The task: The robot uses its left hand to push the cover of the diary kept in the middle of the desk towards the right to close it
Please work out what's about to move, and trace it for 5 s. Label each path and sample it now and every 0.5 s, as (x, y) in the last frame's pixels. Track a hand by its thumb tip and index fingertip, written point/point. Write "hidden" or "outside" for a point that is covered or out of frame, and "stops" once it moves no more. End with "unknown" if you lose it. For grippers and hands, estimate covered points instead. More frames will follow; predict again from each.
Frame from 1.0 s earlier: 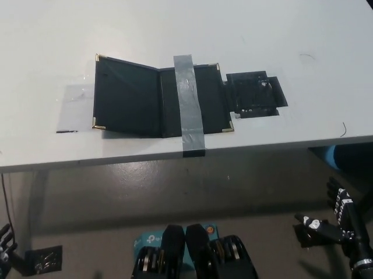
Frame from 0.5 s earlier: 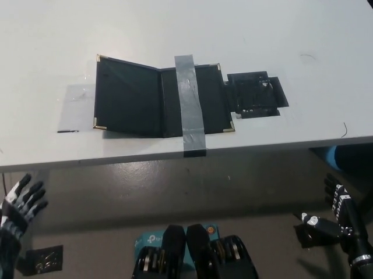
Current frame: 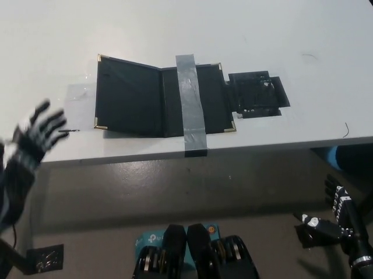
black diary with gold corners: (161, 98) (161, 98) (161, 98) (161, 98) (163, 98) (169, 98) (179, 95) (189, 93) (195, 98) stops
left robot hand: (1, 144)/(47, 102) (11, 76)/(48, 70) (17, 88)/(52, 92) (28, 88)/(62, 96) (49, 91)/(80, 101) (64, 88)/(94, 96) (85, 78)/(113, 85) (141, 75)/(151, 78) (228, 107)/(216, 98) (262, 131)/(235, 109) (223, 79)/(203, 53)
right robot hand: (294, 215)/(328, 176) (294, 215)/(327, 176) (293, 216)/(327, 176) (293, 215)/(326, 175) (292, 214)/(326, 174) (292, 214)/(325, 174) (291, 214)/(324, 173) (288, 215)/(320, 172) (282, 214)/(312, 171) (279, 214)/(308, 170) (282, 218)/(311, 175)

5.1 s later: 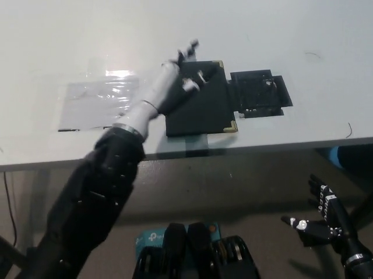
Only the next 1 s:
left robot hand: (216, 68)/(196, 42) (62, 99)/(76, 52) (6, 183)/(17, 146)
right robot hand: (283, 219)/(312, 176) (291, 217)/(322, 174) (295, 212)/(327, 171)

